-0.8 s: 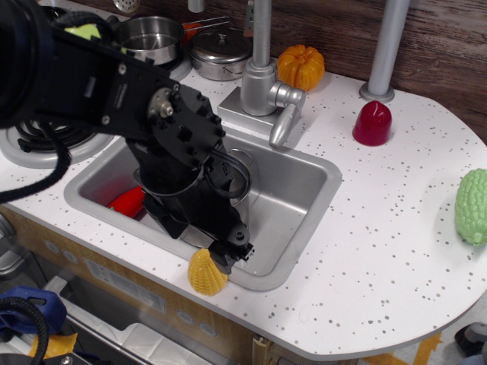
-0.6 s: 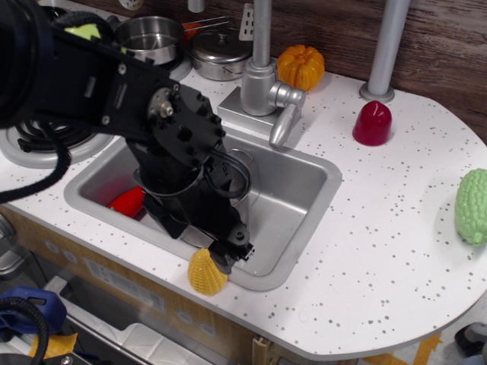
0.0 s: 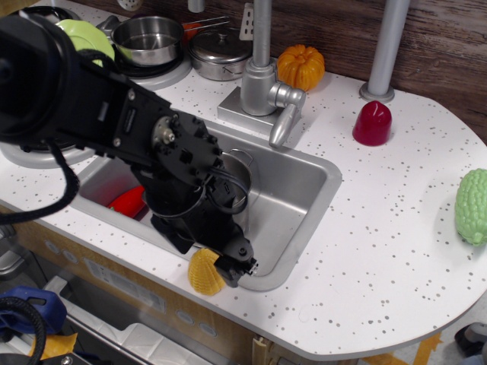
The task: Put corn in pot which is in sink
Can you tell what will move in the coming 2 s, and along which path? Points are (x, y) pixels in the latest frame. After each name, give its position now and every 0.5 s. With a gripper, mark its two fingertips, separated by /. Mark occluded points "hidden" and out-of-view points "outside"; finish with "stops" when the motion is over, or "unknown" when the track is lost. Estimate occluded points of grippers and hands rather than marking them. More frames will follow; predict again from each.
yellow toy corn: (208, 272) (207, 272) (203, 269) (201, 250) (205, 199)
black robot gripper: (231, 283)/(184, 251) (228, 285)/(186, 256) (218, 285)/(184, 259) (211, 267)/(184, 243) (215, 213)/(189, 190)

